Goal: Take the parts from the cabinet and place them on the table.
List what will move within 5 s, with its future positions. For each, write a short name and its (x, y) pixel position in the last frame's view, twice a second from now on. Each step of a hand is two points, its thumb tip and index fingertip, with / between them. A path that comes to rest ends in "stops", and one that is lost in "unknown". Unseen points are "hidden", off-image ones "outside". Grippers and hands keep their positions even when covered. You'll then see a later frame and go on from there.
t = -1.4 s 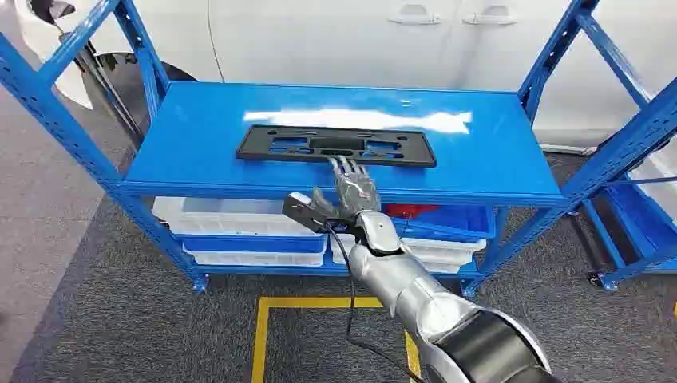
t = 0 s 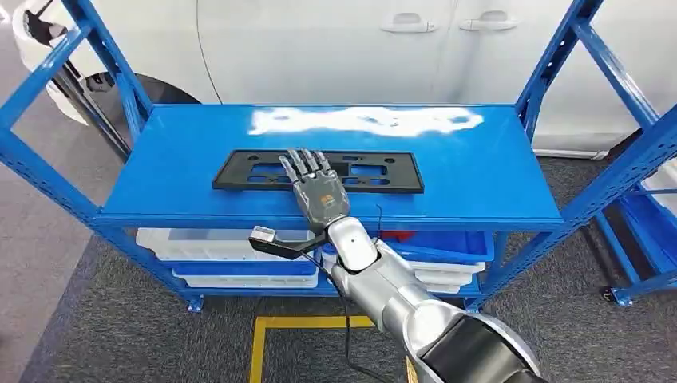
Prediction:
black plastic license plate holder: (319, 171) (322, 178) (324, 184) (325, 190) (323, 192) (318, 196) (319, 197) (319, 199) (353, 190) (387, 180) (413, 176)
right robot hand: (290, 212)/(281, 157) (290, 216)/(281, 166) (290, 221)/(281, 176) (292, 224)/(284, 184) (302, 224)/(296, 184) (306, 222)/(302, 187) (306, 218)/(301, 191) (307, 215)/(299, 195) (339, 234)/(341, 209) (372, 253)/(382, 222) (397, 266)/(413, 232)

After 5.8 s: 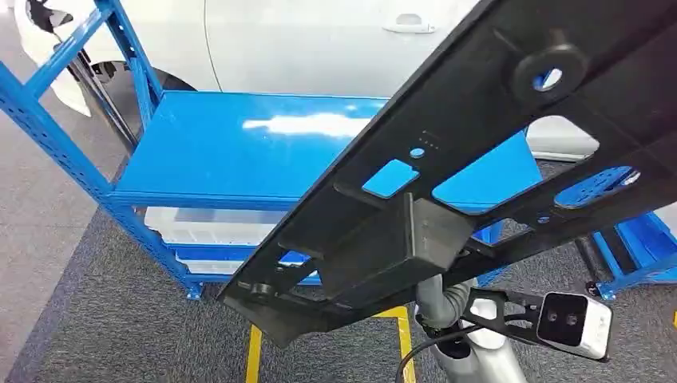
black plastic license plate holder: (450, 188) (455, 192) (460, 195) (465, 199) (468, 197) (472, 193) (481, 186) (491, 198) (501, 214) (501, 214) (492, 199)
right robot hand: (428, 270)/(444, 238) (434, 272)/(451, 240) (440, 275)/(457, 242) (446, 277)/(463, 243) (448, 274)/(466, 241) (450, 270)/(469, 238) (453, 264)/(474, 235) (467, 272)/(485, 241) (484, 282)/(498, 250) (493, 282)/(505, 251) (484, 272)/(497, 240)

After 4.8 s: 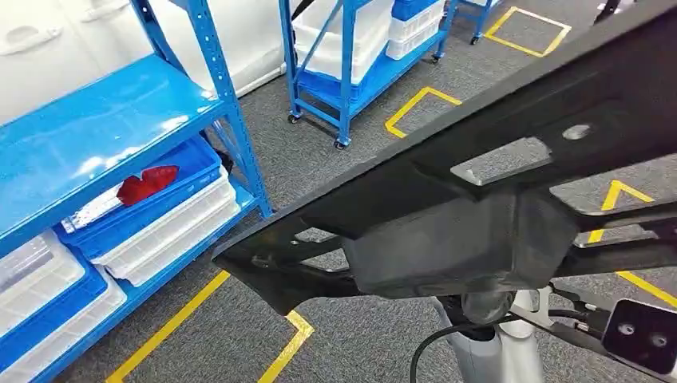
black plastic license plate holder: (492, 195) (492, 205) (501, 214) (508, 212) (506, 193) (489, 188) (444, 138) (423, 114) (435, 121) (446, 127) (446, 127)
right robot hand: (484, 270)/(497, 238) (483, 275)/(497, 243) (497, 282)/(509, 250) (505, 281)/(516, 250) (497, 271)/(510, 239) (483, 267)/(497, 235) (426, 217)/(450, 190) (408, 180)/(436, 162) (417, 187)/(446, 169) (426, 195)/(457, 176) (430, 197)/(461, 176)

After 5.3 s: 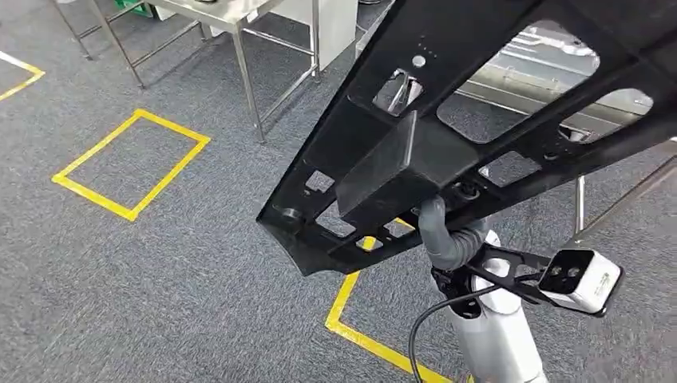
black plastic license plate holder: (446, 127) (446, 128) (446, 129) (445, 128) (437, 128) (434, 129) (434, 129) (434, 129) (427, 129) (417, 129) (413, 129)
right robot hand: (432, 199)/(463, 177) (433, 199)/(463, 177) (433, 200)/(463, 178) (429, 200)/(459, 178) (420, 198)/(450, 177) (417, 198)/(447, 176) (417, 199)/(447, 177) (418, 200)/(447, 179) (411, 197)/(440, 176) (401, 189)/(429, 170) (397, 186)/(426, 168)

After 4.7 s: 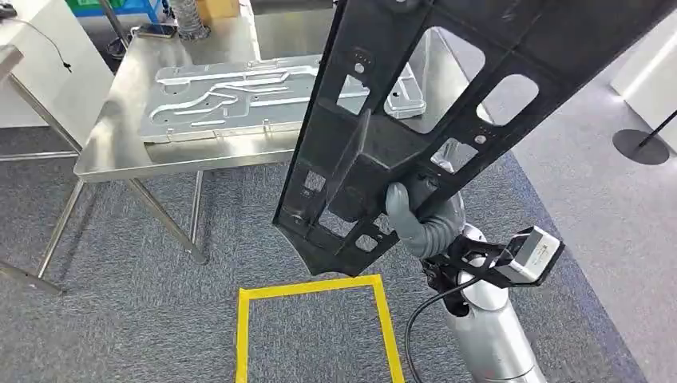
black plastic license plate holder: (413, 129) (413, 129) (421, 131) (429, 135) (423, 112) (383, 53) (327, 141) (332, 191) (327, 203) (326, 206) (330, 208)
right robot hand: (397, 185)/(425, 167) (398, 186)/(426, 168) (404, 189)/(433, 171) (414, 193)/(442, 175) (421, 169)/(443, 144) (417, 114)/(421, 72) (330, 169)/(323, 143) (325, 205)/(314, 189) (327, 237)/(309, 200) (360, 238)/(356, 178) (417, 218)/(442, 140)

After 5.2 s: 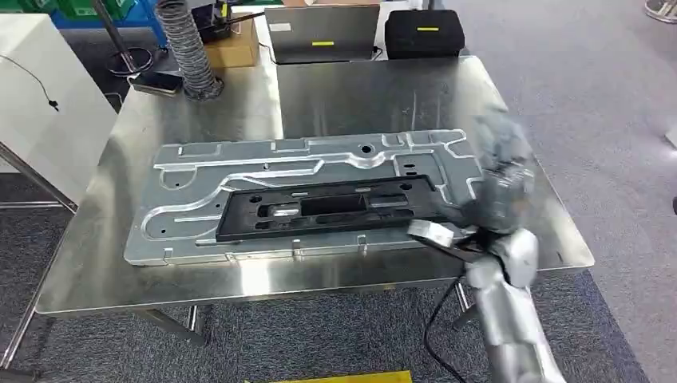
black plastic license plate holder: (332, 208) (348, 209) (336, 201) (343, 179) (334, 158) (326, 138) (322, 116) (324, 97) (321, 79) (319, 66) (318, 59)
right robot hand: (440, 210)/(476, 125) outside outside (635, 354)/(652, 365) outside outside outside outside outside outside outside

